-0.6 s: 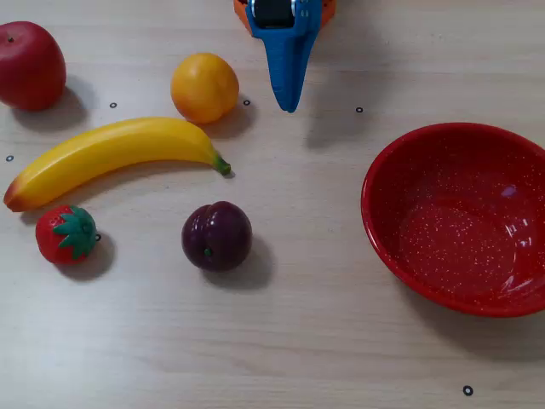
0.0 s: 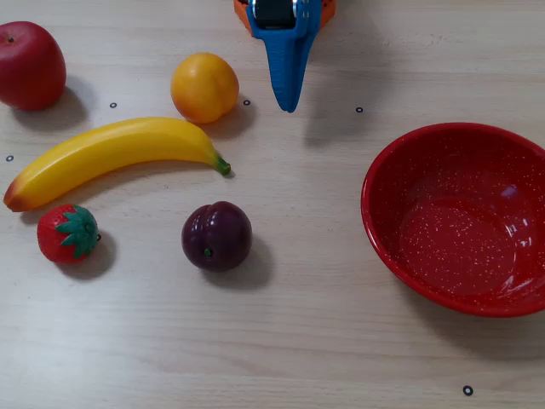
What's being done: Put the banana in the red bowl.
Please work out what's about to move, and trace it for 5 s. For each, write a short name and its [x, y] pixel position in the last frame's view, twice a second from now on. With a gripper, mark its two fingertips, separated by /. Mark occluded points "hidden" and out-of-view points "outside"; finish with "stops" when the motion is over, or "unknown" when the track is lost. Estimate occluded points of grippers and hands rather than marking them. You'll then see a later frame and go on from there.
yellow banana: [114, 153] [114, 153] [114, 153] [114, 153] [114, 153] [114, 153] [115, 153] [118, 151] [106, 123] [135, 78] [362, 85]
yellow-orange peach: [204, 88] [204, 88] [204, 88] [204, 88] [204, 88] [204, 88] [206, 85] [210, 77] stops
blue robot gripper: [291, 111]/[285, 109] [227, 117]/[224, 99] [162, 124]/[163, 89] [112, 132]/[114, 84] [118, 149]/[114, 98] [124, 166]/[114, 113] [129, 176]/[116, 124] [133, 175]/[120, 129] [121, 150]/[116, 100] [151, 110]/[149, 63] [377, 116]/[357, 69]

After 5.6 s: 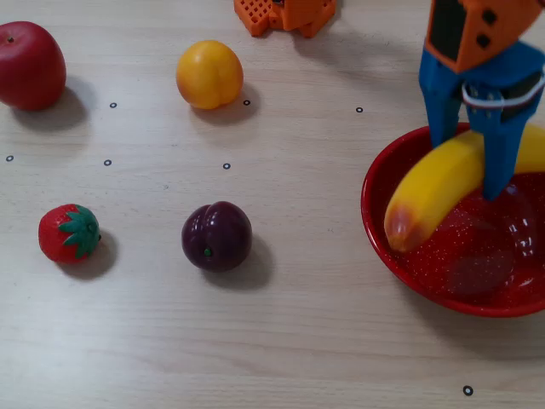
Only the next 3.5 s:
yellow banana: [482, 168] [469, 217] [468, 224] [473, 219] [475, 218] [471, 226] [473, 221] [474, 219]
blue robot gripper: [490, 198]/[442, 148] [521, 218]/[440, 176] [474, 199]/[431, 174] outside outside outside [284, 62]/[279, 59] [286, 112]/[280, 109]

